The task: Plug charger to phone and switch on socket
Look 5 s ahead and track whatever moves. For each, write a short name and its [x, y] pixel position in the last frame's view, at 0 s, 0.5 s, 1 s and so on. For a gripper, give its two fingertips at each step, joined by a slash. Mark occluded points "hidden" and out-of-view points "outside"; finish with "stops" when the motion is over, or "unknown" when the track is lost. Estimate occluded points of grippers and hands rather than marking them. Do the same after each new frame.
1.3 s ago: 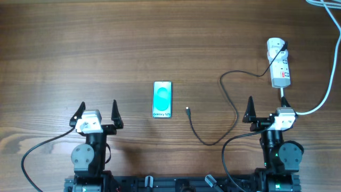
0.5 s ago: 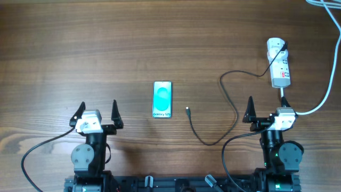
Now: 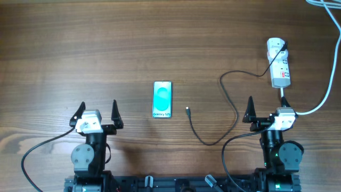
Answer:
robot's left gripper: [85, 102]/[114, 101] [85, 102]/[114, 101] [85, 102]/[114, 101] [85, 102]/[114, 101] [106, 99]/[131, 104] [99, 82]/[126, 93] [111, 77]/[136, 71] [131, 83]/[159, 79] [148, 85]/[174, 84] [153, 95]/[177, 94] [151, 95]/[175, 94]

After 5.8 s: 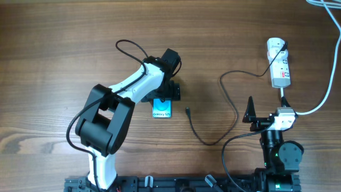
blue Galaxy smartphone: [162, 99] [162, 99] [161, 99] [161, 101] [166, 105] [174, 108] [176, 91] [173, 78] [170, 75] stops
robot's left gripper: [151, 100]/[174, 99] [152, 99]/[173, 99] [154, 98]/[172, 98] [154, 100]/[170, 100] [156, 105]/[172, 105] [167, 111]/[182, 108] [171, 93]/[178, 79] [174, 83]/[175, 67] [169, 80]/[170, 64] stops

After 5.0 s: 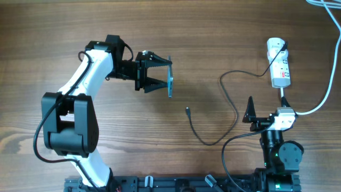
robot's right gripper: [251, 97]/[281, 97] [237, 102]/[249, 100] [230, 103]/[238, 100] [234, 98]/[249, 105] [236, 100]/[258, 110] [229, 117]/[252, 122] [199, 114]/[227, 110] [167, 98]/[198, 90] [161, 81]/[185, 81] [166, 78]/[179, 78] [167, 76]/[176, 76]

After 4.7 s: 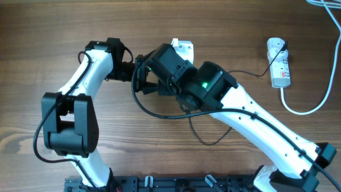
robot's left gripper: [169, 85]/[170, 66] [169, 85]/[170, 66] [169, 85]/[170, 66] [169, 85]/[170, 66] [169, 85]/[170, 66] [169, 86]/[170, 65] [169, 86]/[170, 61] [169, 84]/[170, 63] [169, 80]/[170, 67] [169, 77]/[170, 69] [168, 72]/[168, 72]
robot's right gripper: [168, 77]/[177, 77] [166, 75]/[175, 75] [166, 75]/[174, 75] [167, 75]/[174, 76] [169, 76]/[173, 76] [170, 76]/[171, 76] [185, 62]/[186, 63] [181, 73]/[181, 74] [174, 70]/[174, 72] stops

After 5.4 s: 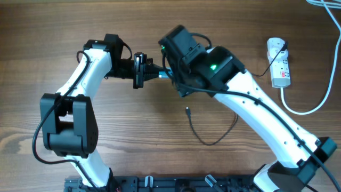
blue Galaxy smartphone: [170, 73] [171, 72] [171, 72] [171, 72] [171, 72] [171, 72] [171, 72] [171, 71] [170, 67] [167, 62] [150, 60]
robot's left gripper: [169, 72]/[169, 72] [169, 71]/[169, 71] [169, 71]/[169, 71] [169, 71]/[169, 71] [169, 71]/[169, 71] [169, 71]/[169, 71] [169, 71]/[169, 71] [169, 71]/[169, 71] [169, 68]/[169, 68] [167, 62]/[167, 62] [145, 60]/[145, 60]
robot's right gripper: [171, 53]/[183, 80] [248, 41]/[274, 61] [244, 67]/[270, 81] [239, 69]/[265, 83] [238, 69]/[264, 83] [237, 72]/[263, 84] [236, 72]/[262, 84] [236, 72]/[262, 84] [232, 72]/[258, 84] [219, 78]/[244, 86] [205, 88]/[231, 92]

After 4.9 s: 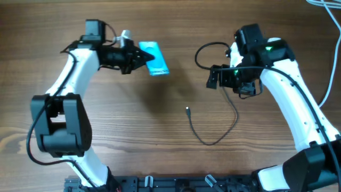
blue Galaxy smartphone: [154, 58] [132, 69] stops
robot's left gripper: [154, 59]/[154, 58] [132, 69]/[132, 69] stops
robot's right gripper: [208, 86]/[234, 90] [193, 106]/[213, 107] [186, 116]/[201, 114] [185, 115]/[198, 113] [187, 117]/[196, 115] [187, 118]/[194, 116] [188, 118]/[193, 117] [189, 118]/[192, 118] stops

